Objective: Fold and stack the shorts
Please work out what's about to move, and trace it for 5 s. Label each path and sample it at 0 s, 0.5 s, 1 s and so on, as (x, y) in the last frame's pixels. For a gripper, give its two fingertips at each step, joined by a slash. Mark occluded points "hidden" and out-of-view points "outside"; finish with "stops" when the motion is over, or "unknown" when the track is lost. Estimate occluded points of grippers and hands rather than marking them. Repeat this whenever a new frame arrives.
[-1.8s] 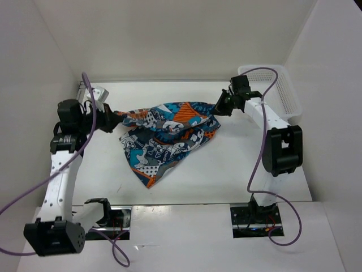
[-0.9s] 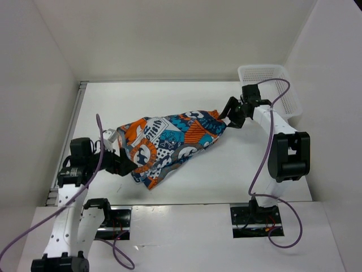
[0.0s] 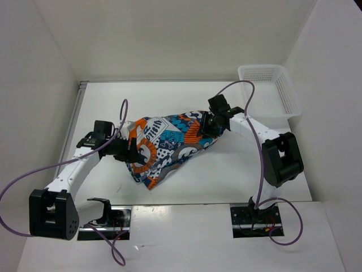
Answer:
patterned blue and orange shorts: (166, 142) (166, 142) (171, 137) (162, 129) (161, 129) (161, 128) (161, 127) (161, 127) (164, 125) (168, 128) (167, 130)
robot's left gripper: (132, 157)/(141, 160) (139, 166)/(150, 169) (142, 154)/(152, 156) (115, 121)/(126, 121) (117, 149)/(126, 148) (121, 144)/(121, 144) (113, 139)/(126, 138) (122, 145)/(122, 145) (120, 122)/(120, 122) (123, 156)/(129, 155) (120, 130)/(133, 131)
robot's right gripper: (198, 135)/(203, 137) (210, 128)/(218, 132) (209, 139)/(215, 142) (198, 128)/(208, 132) (212, 134)/(224, 140) (214, 140)/(214, 140) (214, 133)/(214, 133) (214, 133)/(214, 133) (216, 115)/(216, 115) (224, 122)/(224, 122) (219, 122)/(232, 131)

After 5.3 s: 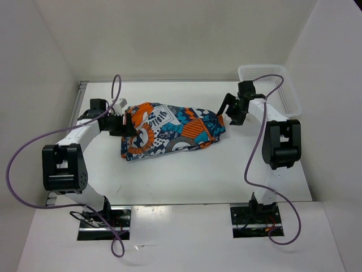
patterned blue and orange shorts: (167, 130) (167, 130) (168, 131) (173, 132) (178, 132) (171, 134) (165, 138) (163, 139) (161, 144) (160, 142) (159, 140)
robot's left gripper: (126, 134)/(137, 134) (127, 133)/(136, 134) (123, 130)/(133, 130) (127, 133)/(127, 133) (139, 140)/(139, 140) (141, 145)/(141, 145) (140, 146)/(140, 146) (134, 147)/(134, 147) (136, 144)/(136, 144) (132, 143)/(132, 143) (124, 121)/(134, 123)
robot's right gripper: (217, 116)/(230, 123) (211, 128)/(220, 133) (213, 130)/(218, 133) (215, 132)/(215, 132) (226, 118)/(226, 118) (194, 97)/(194, 97) (167, 117)/(167, 117) (164, 117)/(164, 117) (149, 128)/(150, 127) (152, 130)/(153, 130) (177, 116)/(194, 118)

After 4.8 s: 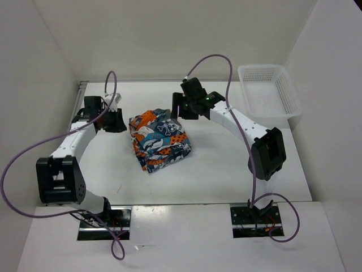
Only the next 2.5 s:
robot's left gripper: (122, 128)/(127, 129) (127, 117)/(140, 122) (138, 120)/(149, 126) (145, 132)/(154, 135) (144, 123)/(156, 127) (111, 92)/(128, 98)
robot's right gripper: (171, 117)/(184, 118) (190, 108)/(208, 110) (201, 105)/(219, 109) (173, 130)/(187, 131) (176, 134)/(193, 136) (222, 94)/(240, 103)

